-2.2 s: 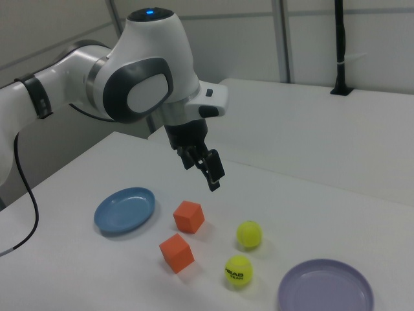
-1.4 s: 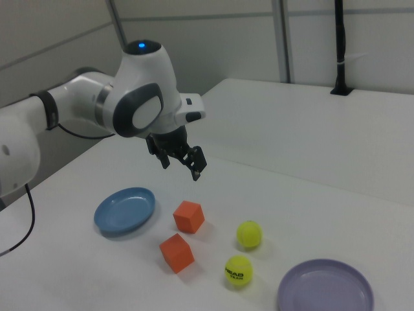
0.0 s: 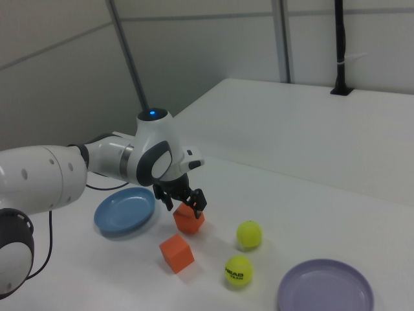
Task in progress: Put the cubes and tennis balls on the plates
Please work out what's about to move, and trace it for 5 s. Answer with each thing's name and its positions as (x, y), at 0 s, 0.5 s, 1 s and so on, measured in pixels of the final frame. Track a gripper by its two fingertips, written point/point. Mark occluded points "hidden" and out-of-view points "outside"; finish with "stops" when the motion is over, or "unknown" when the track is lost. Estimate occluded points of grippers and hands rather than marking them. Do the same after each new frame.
orange cube: (189, 217) (171, 208) (152, 200) (134, 191) (132, 198) (131, 204) (130, 208) stops
gripper: (197, 216)/(171, 209) (199, 219)/(175, 213) (186, 211)/(170, 206) (141, 192)/(126, 188) (125, 200)/(110, 197) (128, 199)/(107, 193) (144, 190)/(126, 178) (159, 214)/(144, 197) (173, 245)/(157, 226) (181, 254)/(164, 235) (182, 255)/(165, 237)

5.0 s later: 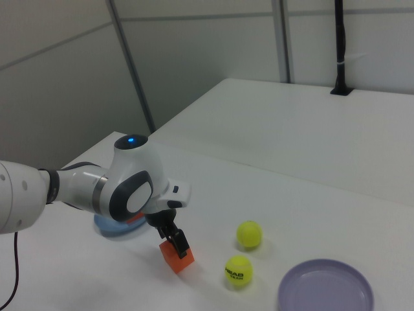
orange cube: (177, 253) (174, 238) (171, 222) (147, 201) (122, 185) (121, 192) (121, 195) stops
gripper: (182, 255)/(165, 237) (182, 265)/(167, 249) (180, 240)/(168, 228) (146, 190)/(132, 181) (128, 193)/(114, 185) (125, 198)/(111, 191) (128, 202)/(113, 193) (129, 184)/(110, 172) (148, 181)/(129, 169) (193, 211)/(171, 197) (221, 243)/(196, 225)

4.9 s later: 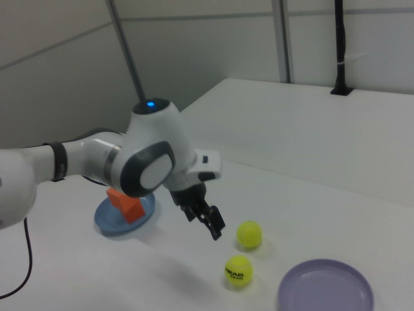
yellow tennis ball with HEAD logo: (239, 270) (239, 270) (244, 270) (266, 266) (289, 263) (308, 275) (315, 282) (318, 286) stops
gripper: (217, 237)/(194, 220) (243, 265)/(218, 246) (250, 279)/(224, 261) (255, 281)/(237, 267) (293, 271)/(274, 253) (320, 290)/(300, 269) (324, 279)/(297, 252) (276, 232)/(251, 210) (259, 239)/(235, 219) (260, 246)/(240, 230) (252, 240)/(237, 227)

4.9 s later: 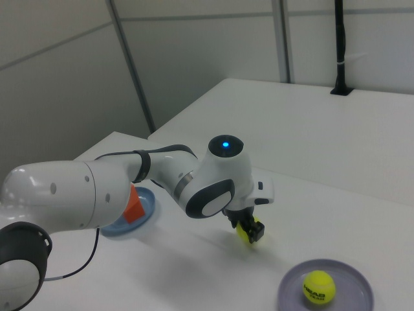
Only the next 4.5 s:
plain yellow tennis ball: (248, 229) (284, 251) (320, 274) (349, 292) (351, 296) (353, 296) stops
gripper: (252, 240)/(236, 227) (285, 243)/(269, 227) (340, 287)/(321, 265) (349, 309)/(330, 285) (329, 284)/(302, 254) (263, 216)/(236, 192) (219, 190)/(193, 171) (212, 186)/(186, 167) (205, 186)/(179, 167) (201, 189)/(174, 170)

